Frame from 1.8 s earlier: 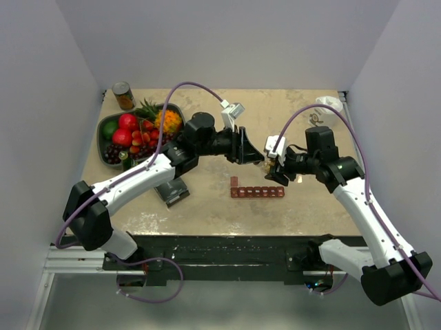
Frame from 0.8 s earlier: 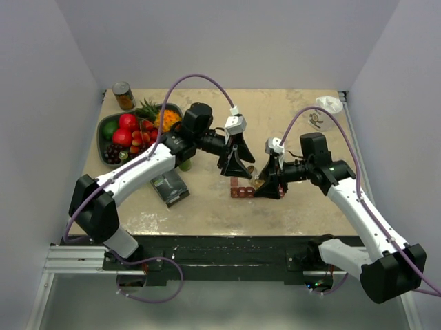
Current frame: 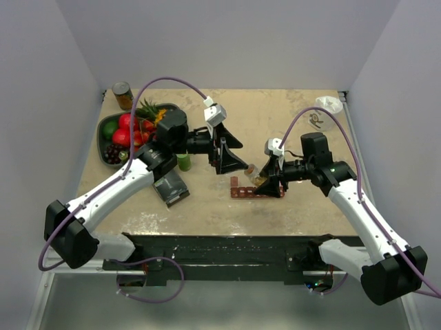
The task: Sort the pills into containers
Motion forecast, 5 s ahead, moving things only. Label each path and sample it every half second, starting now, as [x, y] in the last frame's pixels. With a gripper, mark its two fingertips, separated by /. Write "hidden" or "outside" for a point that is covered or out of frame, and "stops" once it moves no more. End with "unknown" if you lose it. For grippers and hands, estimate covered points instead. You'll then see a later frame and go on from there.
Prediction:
robot's left gripper: [243, 146]/[248, 166] [246, 157]/[255, 174] [242, 159]/[251, 175] [217, 164]/[228, 176] [242, 160]/[248, 174] [251, 163]/[257, 173] [253, 170]/[253, 179] [234, 167]/[233, 187] [228, 163]/[231, 182] [243, 171]/[244, 174] [252, 168]/[253, 169]
robot's right gripper: [254, 191]/[255, 178] [254, 190]/[256, 177] [255, 189]/[256, 177] [255, 189]/[256, 176] [255, 189]/[257, 176] [255, 189]/[257, 176] [255, 190]/[257, 177] [252, 195]/[251, 183] [255, 188]/[256, 174] [259, 184]/[260, 169] [258, 185]/[259, 170]

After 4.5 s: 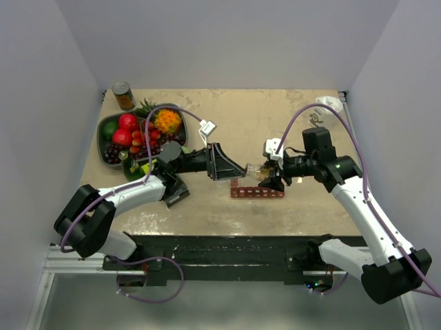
clear pill bottle: [258, 172] [258, 174] [256, 176] [252, 177] [246, 176] [232, 176] [202, 176] [195, 174] [190, 173] stops
robot's left gripper: [244, 170]/[245, 173] [252, 168]/[253, 170] [251, 171]/[253, 174] [245, 171]/[246, 178] [244, 171]/[245, 179] [221, 168]/[226, 175] [192, 171]/[201, 176] [187, 169]/[196, 174] [186, 169]/[195, 174] [183, 170]/[192, 175] [180, 166]/[194, 174]
robot's right gripper: [259, 184]/[260, 169] [258, 185]/[259, 170] [257, 186]/[259, 172] [250, 188]/[250, 175] [249, 194]/[250, 172] [257, 189]/[263, 165] [265, 186]/[275, 165] stops

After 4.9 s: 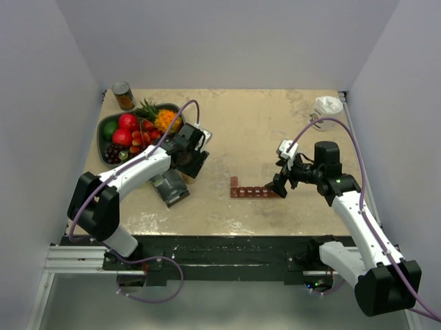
robot's left gripper: [181, 166]/[194, 174] [178, 150]/[198, 160] [187, 148]/[208, 161] [205, 158]/[221, 170] [208, 158]/[223, 171] [212, 160]/[227, 170] [217, 164]/[227, 167] [222, 166]/[229, 168] [228, 173]/[231, 175] [231, 182]/[232, 183] [233, 188]/[235, 189]
robot's right gripper: [265, 185]/[276, 164] [265, 193]/[272, 170] [271, 202]/[272, 178] [276, 200]/[277, 176] [271, 193]/[272, 171] [261, 202]/[259, 181] [260, 198]/[260, 187] [260, 196]/[260, 186] stops

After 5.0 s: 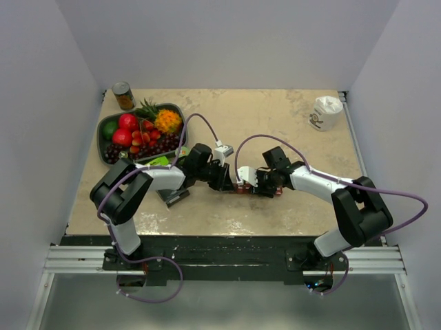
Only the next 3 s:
robot's left gripper: [233, 188]/[235, 189] [235, 180]/[236, 181] [235, 193]/[235, 193] [233, 182]/[233, 182] [218, 163]/[225, 166] [190, 134]/[211, 147] [170, 135]/[194, 148]
robot's right gripper: [259, 194]/[259, 184] [258, 194]/[259, 184] [258, 192]/[258, 182] [258, 191]/[258, 182] [256, 197]/[257, 179] [265, 175]/[272, 153] [284, 130]/[308, 116]

